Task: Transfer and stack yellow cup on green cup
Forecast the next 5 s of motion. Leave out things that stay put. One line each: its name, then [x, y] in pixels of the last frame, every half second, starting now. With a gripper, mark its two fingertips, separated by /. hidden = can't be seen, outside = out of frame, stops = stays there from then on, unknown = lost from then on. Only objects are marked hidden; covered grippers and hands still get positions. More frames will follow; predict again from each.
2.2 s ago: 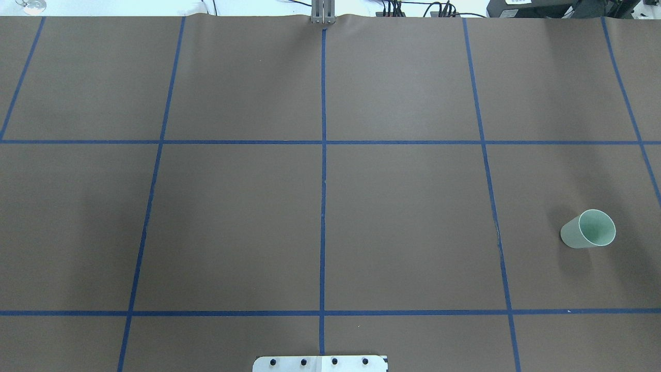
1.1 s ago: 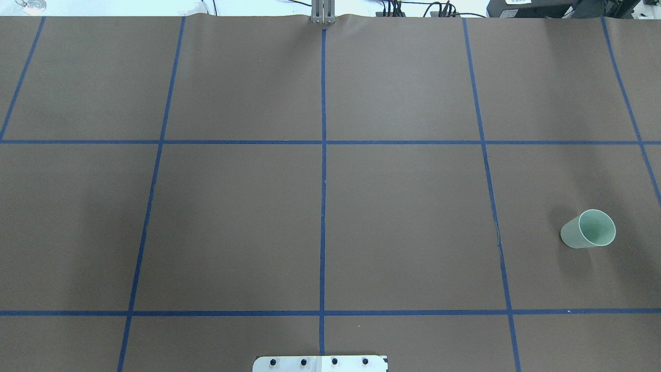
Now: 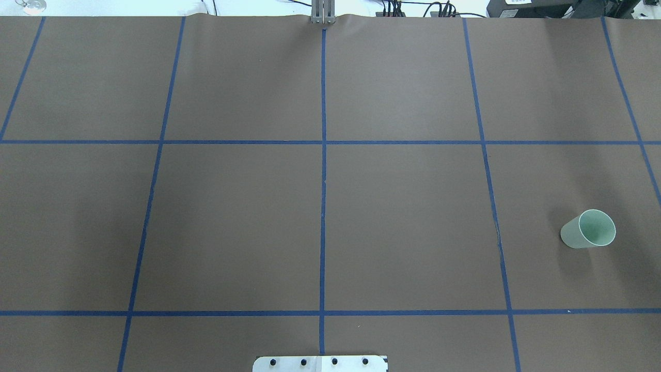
robot's right gripper: outside outside outside outside [658, 107]/outside [647, 111]/outside [629, 120]/outside [614, 127]/[648, 121] [607, 129]/[640, 122] [604, 127]/[637, 120] [603, 126]/[636, 118]

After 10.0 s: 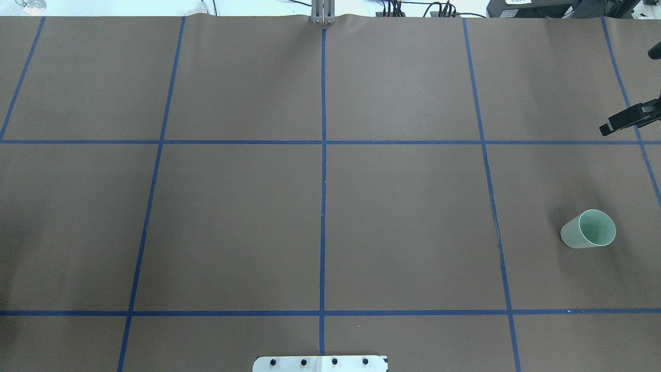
yellow cup: hidden hidden [37, 56] [133, 58] [228, 60] [321, 84] [394, 108] [421, 110] [431, 100] [412, 88] [397, 93]
robot's left gripper: outside outside [43, 61]/[69, 49] [158, 45]/[185, 41] [264, 69]/[291, 74] [336, 92]/[362, 103] [396, 118]/[422, 134] [423, 109]/[444, 132] [415, 91]/[438, 114] [400, 80]/[423, 102] [384, 90]/[406, 112]
robot's right gripper: [603, 132]/[635, 124] [604, 135]/[636, 129] [597, 125]/[631, 122] [595, 122]/[629, 120] [594, 121]/[628, 118] [589, 112]/[623, 110] [578, 99]/[613, 100] [555, 87]/[591, 91] [479, 74]/[516, 84] [437, 78]/[474, 88] [430, 86]/[467, 96]

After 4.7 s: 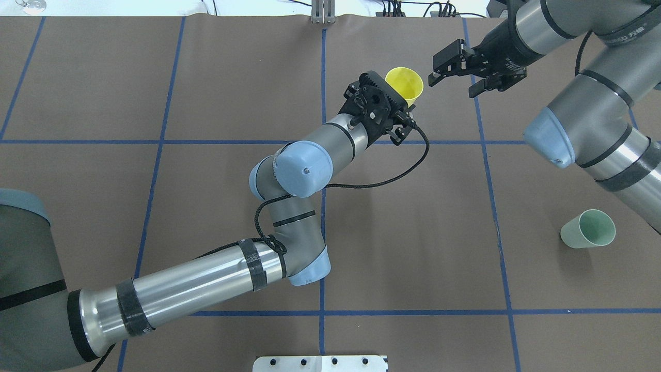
yellow cup: [402, 89] [394, 96] [399, 99] [403, 99] [406, 97] [404, 96] [403, 95] [402, 94] [436, 83] [491, 84] [549, 104]
robot's left gripper: [390, 85]/[412, 107] [384, 92]/[406, 114] [389, 95]/[411, 117] [393, 95]/[414, 117] [396, 94]/[418, 115] [396, 93]/[418, 115] [394, 91]/[420, 116] [393, 94]/[424, 123] [391, 90]/[423, 119] [382, 78]/[414, 106] [309, 55]/[342, 76]
robot's right gripper: [432, 82]/[469, 92] [430, 88]/[467, 99] [424, 87]/[461, 98] [412, 88]/[447, 99] [410, 93]/[437, 103] [414, 97]/[427, 102] [417, 99]/[419, 100] [420, 90]/[422, 90] [448, 85]/[450, 86] [516, 82]/[517, 83] [568, 105]/[569, 106]

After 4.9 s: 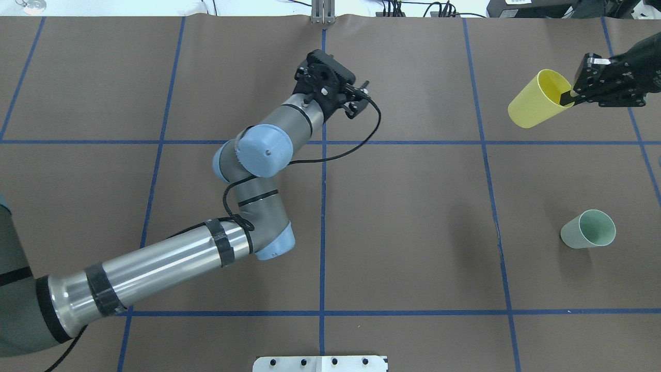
yellow cup: [540, 98] [578, 126] [607, 165] [626, 197] [620, 204] [616, 206] [613, 209] [609, 215] [602, 220] [595, 225] [594, 226]
robot's left gripper: [335, 58]/[367, 83] [241, 48]/[274, 57] [174, 47]/[209, 53] [156, 70]/[190, 73] [154, 76]/[188, 79] [156, 76]/[190, 78] [160, 78]/[195, 80] [164, 80]/[199, 80] [164, 83]/[198, 83] [112, 107]/[146, 113] outside/[34, 112]
robot's right gripper: [559, 100]/[561, 101] [603, 130]/[605, 131] [642, 173]/[644, 173] [646, 194]/[648, 194] [639, 200]/[641, 200] [634, 202]/[635, 202] [630, 205]/[632, 205] [629, 208]/[631, 208] [624, 208]/[637, 209] [599, 177]/[641, 178] [598, 117]/[641, 117]

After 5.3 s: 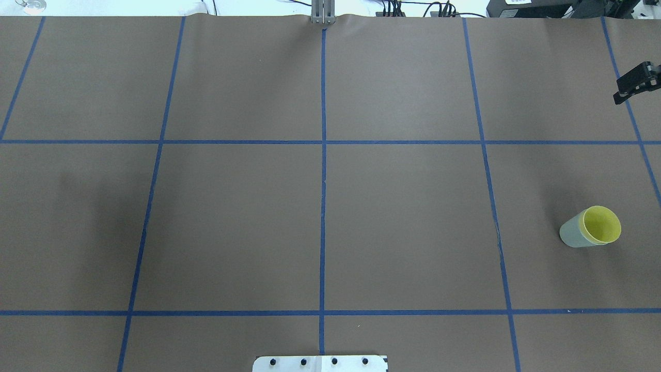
robot's right gripper: [616, 102]/outside [621, 103]/outside [620, 105]/outside [623, 107]/outside [622, 108]/outside [622, 107]/outside [620, 110]/outside [620, 113]/outside [627, 111]/outside [642, 111]/outside [644, 112]/outside

